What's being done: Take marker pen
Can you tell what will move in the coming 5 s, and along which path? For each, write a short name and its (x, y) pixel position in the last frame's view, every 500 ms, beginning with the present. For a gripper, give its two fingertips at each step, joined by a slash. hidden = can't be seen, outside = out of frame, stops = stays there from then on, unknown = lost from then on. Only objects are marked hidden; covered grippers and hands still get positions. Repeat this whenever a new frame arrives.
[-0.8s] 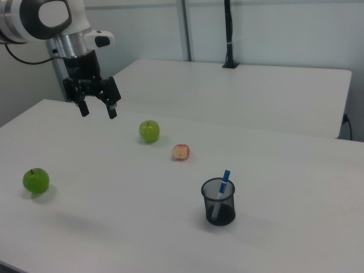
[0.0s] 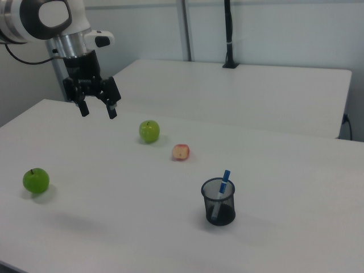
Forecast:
blue and white marker pen: (221, 195) (221, 195) (221, 195) (221, 195) (221, 195) (221, 195) (221, 195) (221, 196) (222, 196) (224, 197) (220, 181)
gripper: (113, 118)/(88, 116) (115, 120)/(90, 118) (147, 125)/(123, 120) (192, 143)/(167, 134) (225, 157)/(200, 147) (241, 168)/(216, 159) (244, 180)/(217, 173) (242, 181)/(221, 176) (236, 180)/(227, 178) (234, 180)/(229, 178) (235, 167)/(229, 166)

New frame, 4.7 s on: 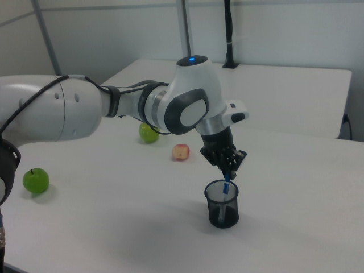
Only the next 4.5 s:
blue and white marker pen: (225, 197) (218, 174) (211, 151) (186, 135) (138, 135) (123, 150) (109, 165) (97, 179) (99, 185) (101, 191)
gripper: (234, 179)/(229, 178) (234, 157)/(228, 156) (227, 120)/(221, 119) (194, 115)/(189, 114) (144, 117)/(139, 116) (118, 133)/(113, 132) (111, 154)/(107, 153) (109, 166)/(105, 165) (111, 170)/(104, 168) (118, 168)/(97, 162)

